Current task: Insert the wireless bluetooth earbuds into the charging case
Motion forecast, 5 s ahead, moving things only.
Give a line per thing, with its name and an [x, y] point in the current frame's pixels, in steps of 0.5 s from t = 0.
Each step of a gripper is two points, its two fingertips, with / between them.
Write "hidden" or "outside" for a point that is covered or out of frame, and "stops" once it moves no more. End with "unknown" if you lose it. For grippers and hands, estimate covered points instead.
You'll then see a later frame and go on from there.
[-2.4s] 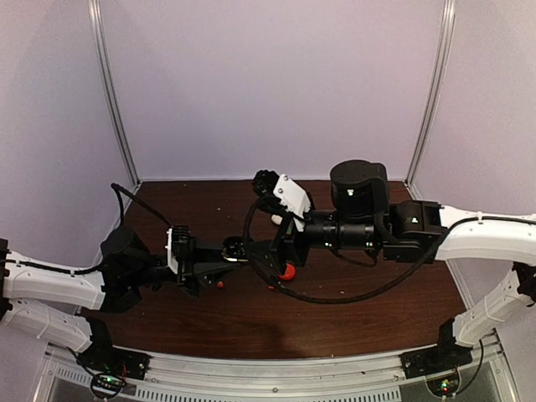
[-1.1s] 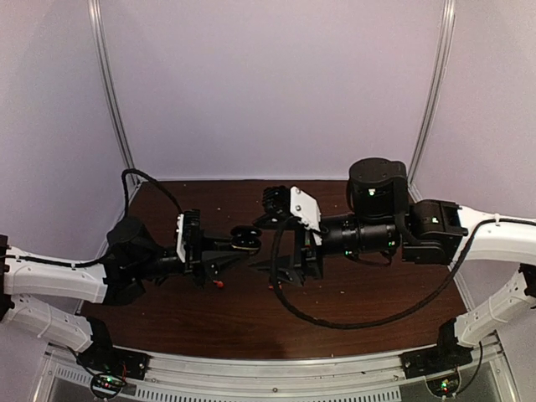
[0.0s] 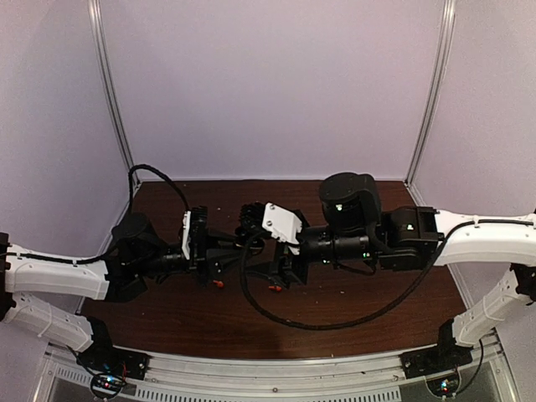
black charging case: [249, 240] [249, 240] [249, 240] [249, 240] [249, 240] [247, 238] [238, 232] [226, 226] [215, 219] [204, 214] [204, 214]
robot's left gripper: [250, 244]/[251, 254] [249, 243]/[250, 253] [249, 243]/[250, 253] [249, 243]/[250, 253] [249, 244]/[250, 254] [249, 244]/[250, 254] [237, 236]/[239, 244] [214, 217]/[218, 222] [208, 217]/[212, 221] [204, 221]/[208, 225] [203, 222]/[208, 226]
robot's right gripper: [242, 269]/[250, 233] [242, 270]/[248, 237] [242, 267]/[251, 234] [238, 268]/[248, 230] [241, 267]/[248, 237] [243, 275]/[247, 247] [271, 247]/[287, 206] [271, 236]/[288, 214] [270, 277]/[279, 262] [266, 281]/[273, 270] [270, 285]/[275, 277]

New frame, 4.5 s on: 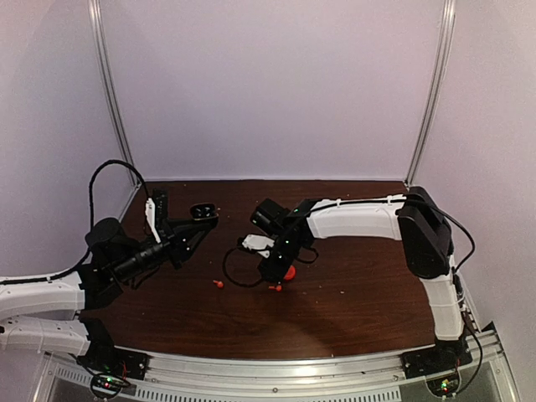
black charging case: [204, 214] [204, 214] [204, 215] [207, 218] [209, 220] [210, 222] [211, 223] [211, 223] [210, 219] [215, 223] [225, 227]
black earbud: [273, 280] [273, 283] [273, 282] hidden hidden [320, 311] [322, 309] [323, 308] hidden [287, 222] [267, 214]
robot's left gripper: [204, 221]/[208, 225] [203, 222]/[208, 226] [203, 222]/[207, 226] [207, 226]/[211, 230] [210, 229]/[214, 233] [211, 230]/[215, 235] [211, 230]/[215, 234] [211, 230]/[215, 234] [210, 227]/[214, 231] [216, 231]/[218, 240] [226, 231]/[228, 242]
robot's right gripper: [266, 280]/[273, 269] [270, 285]/[275, 277] [272, 281]/[274, 277] [298, 264]/[301, 260] [318, 295]/[322, 291] [317, 312]/[325, 303] [315, 310]/[322, 303] [317, 309]/[322, 303] [315, 300]/[318, 296] [290, 209]/[294, 205] [267, 210]/[270, 204]

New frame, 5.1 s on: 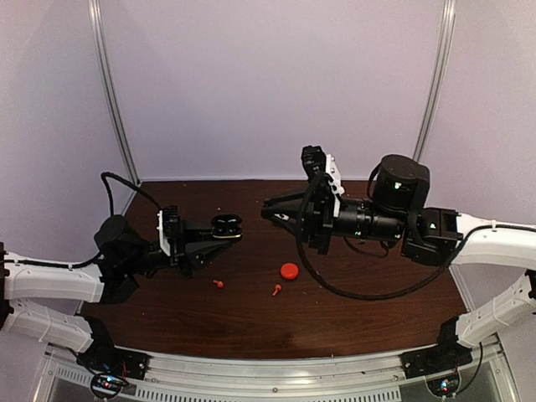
black charging case: [227, 228] [229, 227] [230, 227] [230, 228] [230, 229] [230, 226] [230, 224] [229, 223] [228, 223] [227, 221] [225, 217]
black earbud: [263, 212] [247, 222] [239, 224] [236, 224] [234, 224] [234, 224] [233, 222] [232, 221] stops
robot's left gripper: [228, 231]/[230, 242] [231, 230]/[232, 241] [232, 231]/[233, 242] [232, 231]/[233, 243] [233, 232]/[234, 243] [231, 227]/[233, 238] [231, 227]/[233, 238] [231, 228]/[233, 238] [229, 227]/[231, 237] [228, 225]/[231, 234] [227, 221]/[230, 230]
robot's right gripper: [263, 211]/[265, 204] [245, 231]/[247, 223] [239, 229]/[241, 221] [239, 222]/[242, 215] [236, 225]/[238, 217] [237, 224]/[239, 216] [239, 220]/[242, 213] [236, 221]/[239, 214] [235, 223]/[238, 216] [236, 221]/[240, 214] [233, 231]/[240, 218]

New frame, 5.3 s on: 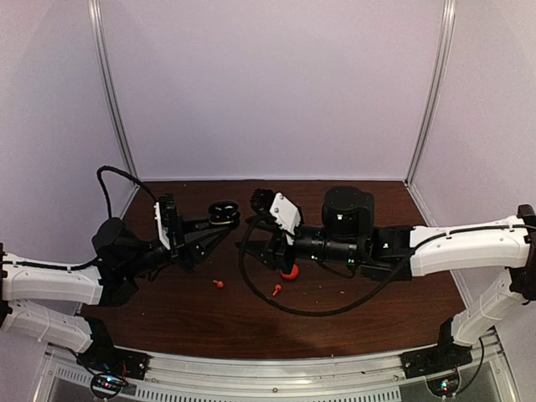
black charging case: [224, 214] [230, 224] [233, 229] [233, 225] [234, 228] [237, 236] [241, 237] [246, 202] [254, 208] [258, 221] [258, 222]
black earbud: [229, 216] [235, 226] [238, 230] [238, 227] hidden hidden hidden hidden hidden hidden hidden
robot's left gripper: [225, 219]/[228, 228] [230, 229]/[232, 240] [234, 233]/[234, 243] [234, 231]/[235, 241] [235, 233]/[237, 243] [237, 235]/[239, 245] [242, 236]/[242, 246] [245, 201]/[249, 204] [253, 213]/[258, 212] [257, 226]/[262, 225] [249, 224]/[265, 219]
robot's right gripper: [237, 244]/[247, 222] [251, 244]/[262, 212] [246, 241]/[257, 215] [244, 233]/[257, 212] [238, 229]/[251, 210] [243, 253]/[250, 226] [247, 258]/[251, 227] [273, 236]/[284, 211] [295, 227]/[312, 207] [309, 225]/[334, 202] [313, 222]/[339, 205]

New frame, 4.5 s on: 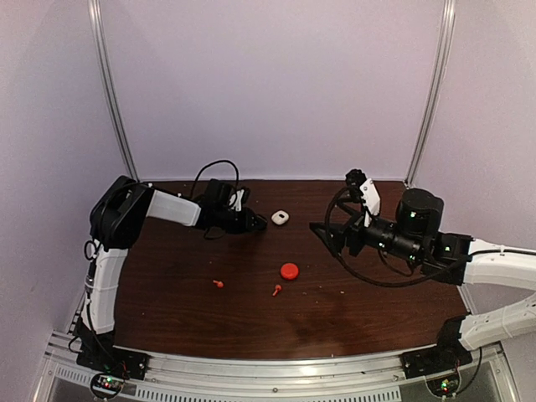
red charging case: [289, 271] [289, 271] [289, 271] [289, 271] [289, 271] [289, 271] [278, 256] [275, 262] [272, 269] hidden [271, 251]
robot's left gripper: [257, 226]/[262, 225] [248, 223]/[265, 219] [217, 200]/[241, 196] [204, 194]/[225, 197] [209, 188]/[226, 194] [212, 190]/[225, 196] [221, 215]/[229, 219] [248, 252]/[250, 256] [267, 267]/[267, 271] [272, 269]/[272, 271] [274, 258]/[274, 260]
robot's right gripper: [311, 224]/[336, 202] [313, 223]/[339, 205] [297, 252]/[317, 234] [286, 277]/[300, 261] [285, 282]/[296, 267] [286, 277]/[294, 266] [275, 265]/[282, 249] [274, 278]/[280, 258] [273, 284]/[278, 262] [272, 283]/[277, 261] [280, 273]/[299, 230]

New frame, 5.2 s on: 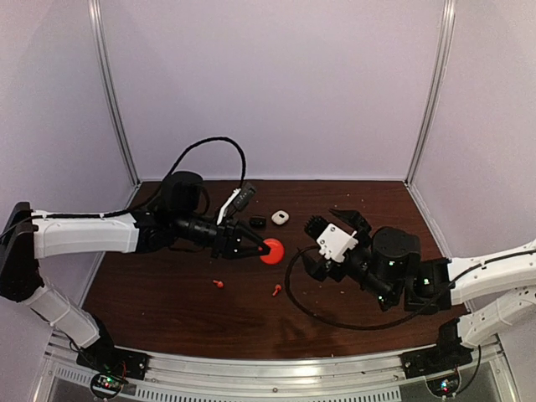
red charging case: [271, 251] [267, 235] [266, 229] [266, 225] [268, 227] [269, 229] [270, 230] [271, 230] [271, 234] [277, 237] [300, 229]
robot's left gripper: [268, 247]/[268, 250] [263, 231]/[263, 235] [262, 223]/[262, 229] [263, 221]/[263, 228] [265, 221]/[265, 228] [267, 224]/[266, 230] [267, 222]/[267, 232] [266, 218]/[268, 229] [264, 212]/[266, 221] [255, 206]/[258, 217] [242, 240]/[248, 248]
robot's right gripper: [300, 248]/[330, 212] [290, 237]/[316, 208] [277, 252]/[284, 232] [271, 243]/[275, 227] [269, 239]/[272, 229] [268, 238]/[270, 230] [268, 239]/[270, 233] [270, 239]/[271, 233] [271, 246]/[273, 239] [279, 250]/[281, 243] [297, 243]/[299, 236]

